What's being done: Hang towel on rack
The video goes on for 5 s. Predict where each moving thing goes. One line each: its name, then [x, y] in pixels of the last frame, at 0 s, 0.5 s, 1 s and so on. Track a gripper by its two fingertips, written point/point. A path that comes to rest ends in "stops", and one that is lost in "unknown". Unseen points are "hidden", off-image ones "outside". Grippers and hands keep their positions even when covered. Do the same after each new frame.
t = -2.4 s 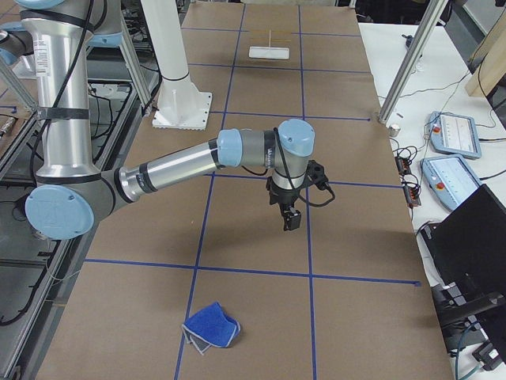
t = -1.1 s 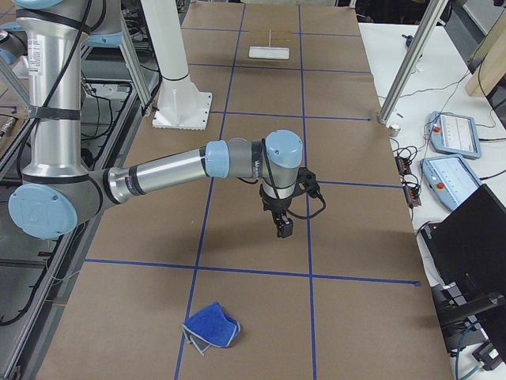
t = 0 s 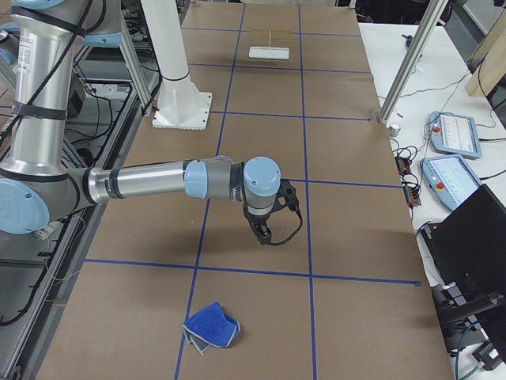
blue towel: [211, 325] [211, 325] [211, 325] [211, 325] [211, 325] [211, 325] [213, 326] [223, 328] [244, 285] [269, 227] [295, 169]
robot's left gripper: outside outside outside outside outside outside outside outside outside outside/[288, 1] [299, 7]/[304, 7]
robot's right gripper: [251, 211]/[262, 236] [243, 258]/[258, 282] [239, 281]/[251, 308] [239, 291]/[238, 322] [237, 308]/[230, 339] [233, 317]/[225, 347] [230, 324]/[226, 339] [244, 321]/[244, 322] [273, 273]/[273, 273] [302, 201]/[302, 202] [314, 147]/[314, 148]

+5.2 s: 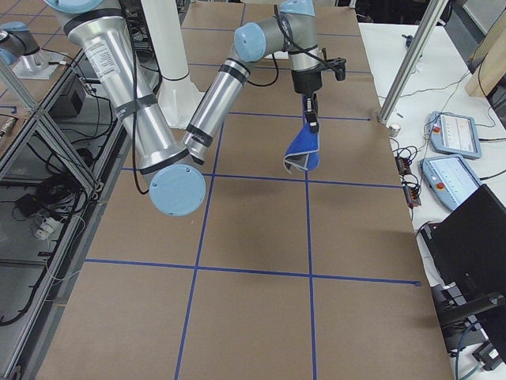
blue towel: [303, 150] [306, 126] [311, 98] [312, 79] [311, 65] [305, 64] [301, 60] [299, 59] [298, 58] [296, 58] [294, 66]
robot's left gripper: [300, 12]/[307, 12] [295, 34]/[308, 33] [285, 49]/[302, 47] [276, 60]/[295, 57] [279, 61]/[298, 58] [286, 61]/[305, 56] [289, 63]/[308, 58] [284, 67]/[303, 62] [281, 70]/[297, 67] [291, 67]/[291, 67] [299, 65]/[299, 64]
robot's right gripper: [315, 134]/[315, 134] [316, 101]/[316, 101] [322, 75]/[322, 75] [326, 58]/[326, 58] [320, 49]/[320, 49] [313, 47]/[313, 47] [309, 43]/[309, 43] [308, 39]/[308, 39] [307, 38]/[307, 38] [306, 40]/[306, 40] [301, 51]/[304, 59]

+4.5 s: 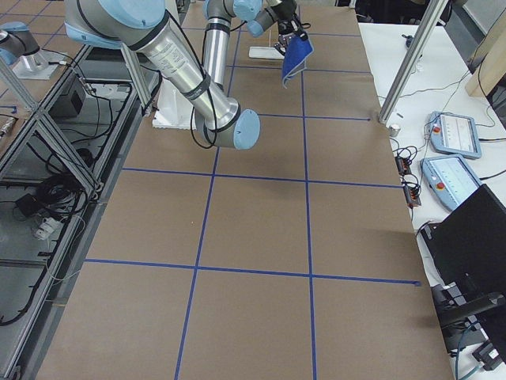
blue towel: [296, 58] [294, 65] [292, 60] [285, 49] [272, 42] [270, 37] [271, 32] [271, 28] hidden hidden hidden
robot's left gripper: [290, 67]/[291, 67] [298, 65]/[299, 65] [303, 56]/[303, 55] [290, 47]/[290, 47] [276, 39]/[276, 39] [270, 30]/[270, 30] [272, 23]/[272, 23] [273, 23]/[273, 23] [274, 25]/[274, 24] [274, 21]/[276, 21] [278, 16]/[281, 16]
robot's right gripper: [306, 39]/[306, 40] [301, 50]/[304, 58] [299, 54]/[303, 67] [302, 62]/[306, 75] [304, 70]/[308, 83] [304, 71]/[307, 84] stops

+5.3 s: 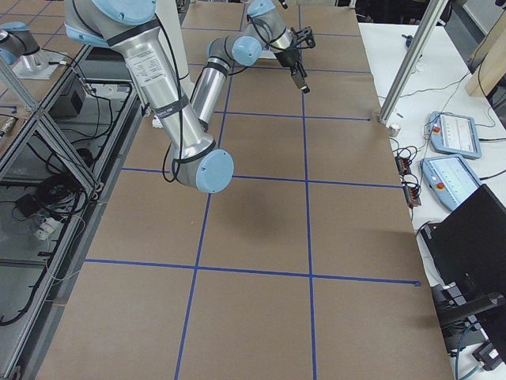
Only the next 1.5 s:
robot's left gripper: [285, 8]/[286, 10] [294, 0]/[294, 5] outside/[294, 1] outside
robot's right gripper: [306, 82]/[309, 96] [307, 112]/[311, 126] [308, 151]/[314, 169] [290, 202]/[300, 226]

